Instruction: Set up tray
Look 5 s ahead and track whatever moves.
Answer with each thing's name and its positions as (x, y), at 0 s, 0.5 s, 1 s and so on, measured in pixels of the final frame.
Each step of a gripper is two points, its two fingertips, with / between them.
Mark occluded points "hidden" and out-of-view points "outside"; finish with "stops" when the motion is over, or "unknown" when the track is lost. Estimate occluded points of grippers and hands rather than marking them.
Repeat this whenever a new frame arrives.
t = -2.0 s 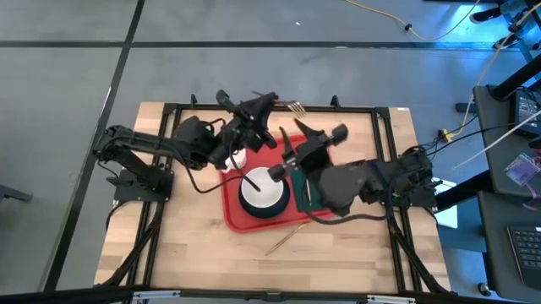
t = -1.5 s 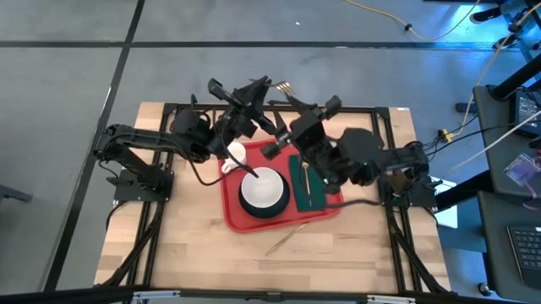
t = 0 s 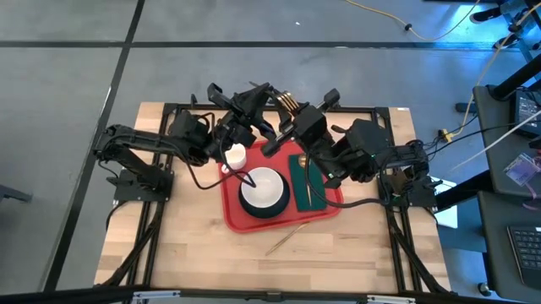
gold fork: (276, 95) (301, 84) (322, 73) (312, 70) hidden hidden hidden (319, 178) (316, 180) (318, 177) (320, 172)
robot's left gripper: (270, 87)/(271, 88) (261, 78)/(270, 86) (246, 89)/(253, 99) (237, 95)/(241, 103) (236, 105)/(239, 112) (231, 111)/(235, 117) (231, 114)/(235, 121) stops
robot's right gripper: (274, 87)/(274, 87) (289, 82)/(290, 82) (331, 65)/(331, 65) (300, 67)/(300, 67) (269, 91)/(269, 91) (309, 131)/(309, 130) (317, 161)/(317, 161) (315, 169)/(316, 169) (314, 169)/(314, 169) (315, 166)/(315, 166) (316, 163)/(317, 163)

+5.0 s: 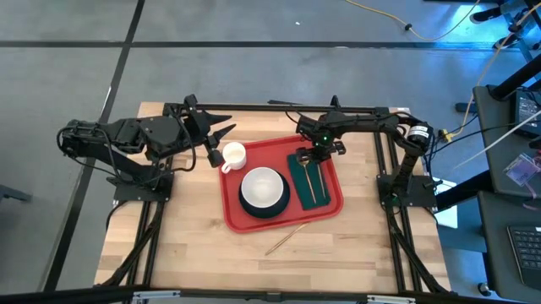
robot's right gripper: (316, 163)/(317, 163) (314, 165)/(314, 165) (314, 164)/(315, 164) (314, 165)/(317, 164) (319, 167)/(322, 165) (327, 176)/(328, 176) (312, 162)/(316, 160) (307, 175)/(312, 171) (313, 168)/(320, 166) (314, 173)/(320, 171) (314, 175)/(316, 174)

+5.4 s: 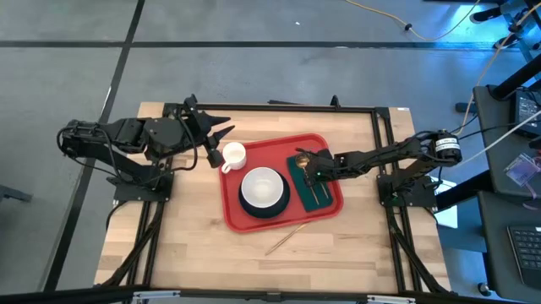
gold fork: (319, 175) (319, 175) (320, 175) (320, 176) (320, 176) (320, 177) (320, 177) (320, 177) (319, 177) (315, 177) (305, 180)
gold spoon: (309, 178) (309, 179) (310, 180) (310, 181) (310, 181) (310, 181) (310, 181) (310, 181) (309, 181) (305, 181) (294, 183)
green napkin: (309, 182) (310, 183) (311, 184) (311, 184) (311, 184) (311, 184) (311, 184) (311, 184) (310, 184) (306, 185) (296, 187)
red tray: (280, 182) (280, 182) (280, 182) (280, 182) (280, 182) (280, 182) (280, 182) (280, 182) (279, 182) (274, 182) (263, 182)
white mug: (234, 156) (234, 156) (234, 156) (234, 156) (234, 156) (234, 156) (234, 156) (234, 156) (233, 156) (230, 155) (222, 153)
white bowl: (262, 187) (262, 187) (262, 187) (262, 187) (262, 187) (262, 187) (262, 187) (262, 187) (261, 187) (256, 187) (245, 186)
dark plate: (264, 194) (264, 194) (264, 194) (264, 194) (264, 194) (264, 194) (264, 194) (264, 194) (263, 194) (259, 194) (248, 193)
robot's left gripper: (231, 119)/(234, 125) (231, 119)/(234, 125) (231, 118)/(234, 125) (230, 117)/(234, 123) (230, 117)/(234, 124) (230, 118)/(233, 124) (229, 118)/(233, 124) (229, 121)/(232, 127) (228, 125)/(231, 131) (231, 131)/(235, 136) (234, 140)/(237, 146)
robot's right gripper: (314, 174)/(316, 174) (312, 174)/(313, 173) (316, 175)/(317, 174) (316, 176)/(320, 175) (319, 180)/(327, 178) (317, 173)/(324, 172) (315, 188)/(318, 187) (324, 191)/(324, 191) (345, 184)/(345, 184) (332, 192)/(332, 192) (309, 198)/(309, 198)

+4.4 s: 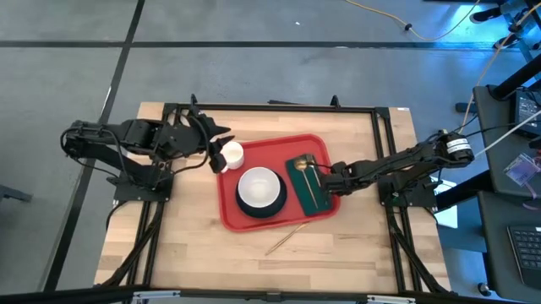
gold fork: (317, 177) (307, 179) (297, 182) (291, 183) stops
gold knife: (288, 237) (287, 238) (286, 239) (285, 239) (285, 239) (285, 239) (285, 239) (281, 242) (277, 247) (277, 247) (282, 241)
gold spoon: (307, 181) (296, 183) (286, 185) (280, 186) stops
green napkin: (308, 184) (298, 186) (288, 189) (281, 190) stops
red tray: (276, 182) (265, 182) (254, 182) (247, 182) stops
white mug: (232, 155) (223, 154) (215, 152) (211, 151) stops
white bowl: (259, 187) (248, 186) (237, 186) (230, 186) stops
dark plate: (261, 194) (250, 194) (240, 193) (233, 193) stops
robot's left gripper: (231, 130)/(234, 136) (233, 136)/(236, 142) (240, 169)/(242, 176) (247, 197)/(248, 203) (273, 250)/(274, 256) (278, 258)/(280, 263) (275, 248)/(275, 248) (272, 250)/(274, 256) (270, 250)/(273, 258) (266, 248)/(267, 250) (268, 248)/(268, 249)
robot's right gripper: (338, 190)/(338, 190) (311, 198)/(311, 198) (307, 198)/(308, 198) (301, 200)/(301, 199) (298, 217)/(299, 217) (308, 239)/(308, 238) (300, 239)/(300, 239) (300, 241)/(300, 240) (300, 241)/(301, 240) (299, 240)/(300, 239) (302, 246)/(302, 245)

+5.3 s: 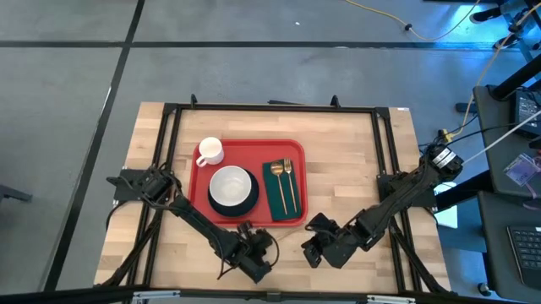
gold knife: (281, 237) (286, 234) (284, 200) (286, 179) (291, 154) (279, 125) (269, 106) (274, 104) (282, 109) (287, 112) (287, 111)
robot's left gripper: (267, 244)/(267, 244) (268, 241)/(268, 241) (264, 219)/(264, 219) (267, 200)/(267, 200) (265, 165)/(265, 165) (256, 142)/(256, 142) (238, 123)/(238, 123) (244, 123)/(244, 123) (250, 124)/(250, 124) stops
robot's right gripper: (302, 246)/(303, 246) (300, 246)/(300, 245) (299, 236)/(300, 235) (301, 193)/(301, 193) (298, 163)/(299, 163) (301, 154)/(301, 153) (295, 137)/(297, 136) (290, 117)/(294, 116) (287, 108)/(289, 110) stops

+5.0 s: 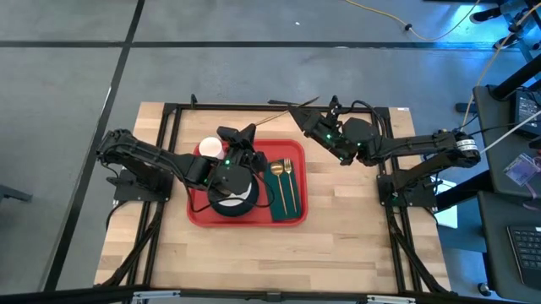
gold knife: (287, 111) (288, 111) (292, 114) (288, 144) (284, 174) (281, 186) (277, 186) (274, 186) (273, 186) stops
robot's left gripper: (254, 125)/(254, 125) (256, 128)/(258, 132) (254, 136)/(260, 145) (235, 142)/(239, 150) (225, 133)/(228, 139) (225, 126)/(228, 132) (227, 132)/(230, 138) stops
robot's right gripper: (288, 105)/(288, 106) (288, 106)/(288, 106) (298, 101)/(298, 101) (289, 144)/(289, 144) (281, 174)/(281, 174) (273, 183)/(273, 183) (275, 180)/(275, 180) (271, 179)/(272, 179) stops

